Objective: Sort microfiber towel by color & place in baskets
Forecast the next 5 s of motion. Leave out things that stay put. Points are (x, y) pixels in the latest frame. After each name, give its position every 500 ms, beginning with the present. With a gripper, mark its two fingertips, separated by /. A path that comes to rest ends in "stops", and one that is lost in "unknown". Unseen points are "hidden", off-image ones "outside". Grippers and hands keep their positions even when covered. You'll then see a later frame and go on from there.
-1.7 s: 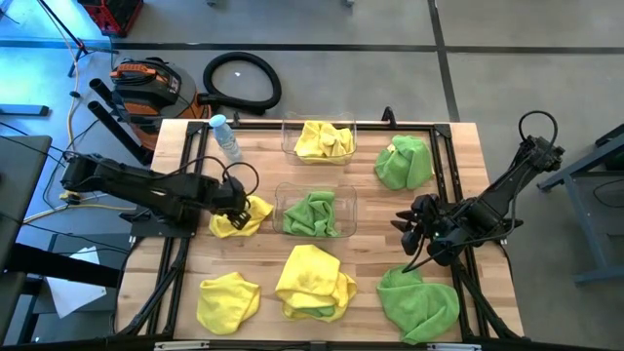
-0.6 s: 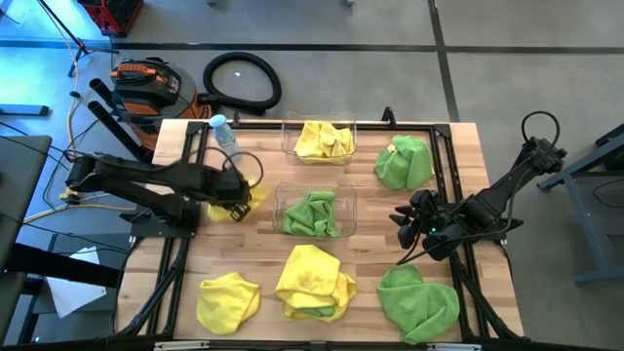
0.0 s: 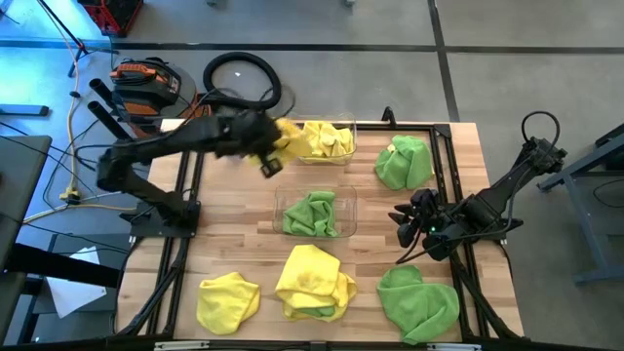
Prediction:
yellow microfiber towel: (281, 142) (298, 136) (308, 133) stops
robot's left gripper: (274, 143)/(274, 143) (309, 125)/(309, 125) (307, 136)/(307, 136) (305, 136)/(305, 139) (304, 120)/(306, 128) (303, 134)/(304, 141) (301, 130)/(303, 138) (311, 125)/(315, 132) (337, 181)/(339, 189) (327, 211)/(327, 214) (286, 208)/(286, 208)
robot's right gripper: (389, 214)/(394, 208) (388, 214)/(394, 209) (387, 204)/(393, 200) (387, 196)/(394, 193) (388, 195)/(394, 192) (388, 195)/(394, 192) (389, 195)/(396, 191) (392, 194)/(398, 191) (397, 207)/(404, 203) (394, 209)/(400, 206) (398, 236)/(398, 236)

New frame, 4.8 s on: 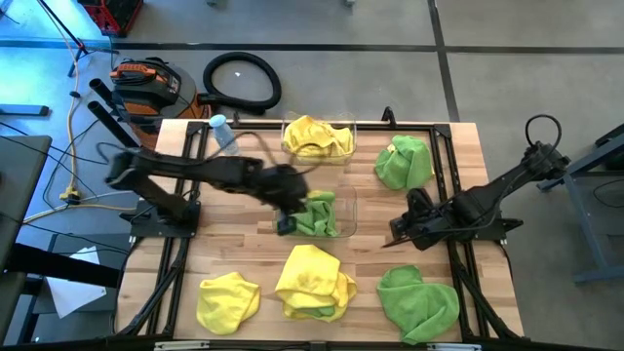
green microfiber towel: (417, 303) (417, 303) (417, 303) (417, 303) (417, 307) (410, 304) (381, 265) (357, 215) (339, 215) (321, 215) (319, 214)
robot's left gripper: (307, 210)/(307, 210) (265, 206)/(265, 206) (261, 206)/(261, 206) stops
robot's right gripper: (396, 221)/(397, 221) (405, 259)/(405, 259) (412, 282)/(414, 282) (409, 290)/(419, 288) (413, 305)/(424, 301) (408, 302)/(409, 302) (395, 262)/(395, 262) (363, 201)/(363, 201) (334, 200)/(334, 200) (333, 208)/(333, 208) (331, 215)/(331, 215)

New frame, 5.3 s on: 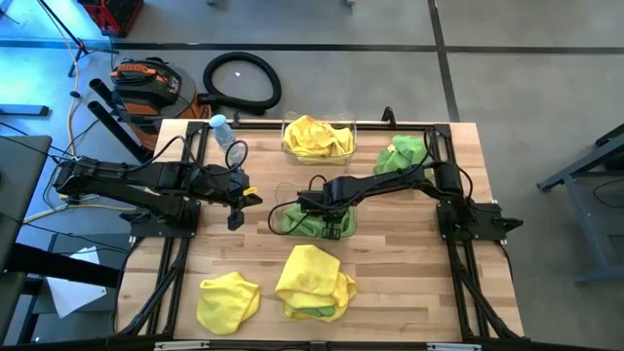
yellow microfiber towel: (227, 302) (227, 302) (227, 302) (227, 302) (227, 302) (227, 302) (227, 302) (227, 302) (229, 304) (229, 304) (242, 287)
robot's left gripper: (262, 201)/(262, 201) (261, 202)/(261, 202) (261, 202)/(261, 202) (261, 200)/(262, 203) (265, 201)/(268, 207) (260, 241)/(265, 247) (221, 290)/(230, 292) (225, 302)/(233, 304) (230, 300)/(234, 301) (233, 300)/(233, 300) (240, 287)/(240, 287)
robot's right gripper: (330, 216)/(330, 216) (329, 221)/(330, 215) (339, 219)/(343, 209) (358, 228)/(358, 227) (375, 244)/(375, 244) (383, 252)/(383, 252) (385, 251)/(385, 251) (385, 251)/(385, 251) (386, 251)/(386, 251) (386, 250)/(386, 250) (391, 249)/(391, 249)

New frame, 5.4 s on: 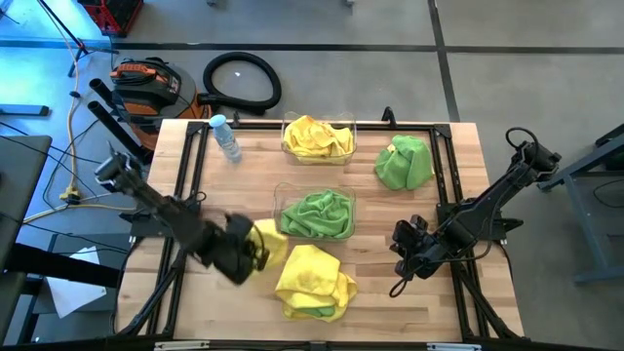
yellow microfiber towel: (262, 247) (295, 181) (315, 136) stops
robot's left gripper: (254, 247)/(254, 247) (290, 181)/(290, 181) (316, 130)/(316, 130) (308, 128)/(308, 128) (308, 140)/(308, 140) (308, 139)/(308, 139) (310, 133)/(311, 139) (312, 131)/(313, 136) (317, 135)/(318, 142) (316, 181)/(318, 188) (282, 204)/(285, 211)
robot's right gripper: (390, 249)/(390, 249) (386, 239)/(386, 239) (382, 226)/(382, 226) (380, 216)/(380, 216) (380, 212)/(380, 212) (380, 212)/(380, 212) (380, 212)/(380, 212) (380, 211)/(380, 211) (381, 218)/(381, 218) (381, 225)/(381, 225) (382, 235)/(382, 235)

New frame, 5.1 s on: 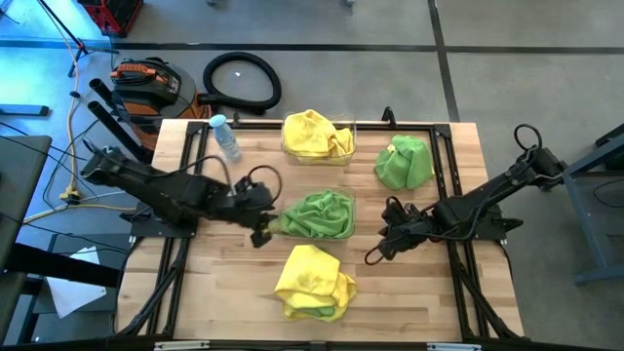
yellow microfiber towel: (311, 277) (311, 277) (311, 277) (311, 277) (311, 277) (311, 277) (311, 277) (308, 279) (310, 269) (339, 240) (337, 185)
robot's left gripper: (276, 209)/(278, 216) (254, 226)/(255, 233) (247, 223)/(248, 230) (246, 227)/(246, 234) (244, 231)/(244, 238) (244, 232)/(244, 239) (244, 231)/(244, 238) (244, 231)/(244, 238) (244, 231)/(244, 238) (244, 231)/(244, 238) (248, 214)/(249, 221)
robot's right gripper: (380, 233)/(380, 233) (360, 229)/(360, 229) (346, 255)/(346, 255) (338, 266)/(338, 266) (325, 274)/(327, 272) (318, 287)/(322, 273) (320, 286)/(323, 274) (316, 283)/(316, 281) (322, 259)/(322, 259) (357, 226)/(357, 226) (360, 168)/(360, 168)

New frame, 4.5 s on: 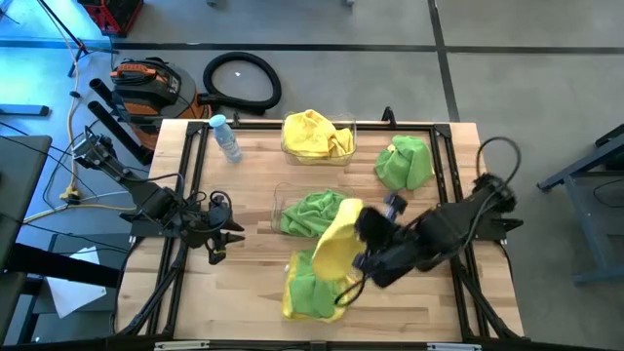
yellow microfiber towel: (339, 240) (337, 185) (335, 131) (338, 110) (335, 114) (328, 126) (323, 131) stops
robot's left gripper: (244, 231)/(244, 238) (248, 214)/(249, 221) (249, 193)/(252, 199) (248, 184)/(252, 188) stops
robot's right gripper: (357, 226)/(357, 226) (360, 168)/(360, 168) (347, 107)/(347, 107) (345, 80)/(345, 80) (341, 86)/(341, 86) (325, 121)/(325, 121) (324, 134)/(324, 134) (323, 142)/(323, 141) (322, 141)/(325, 135) (324, 131)/(326, 124) (337, 128)/(340, 121)

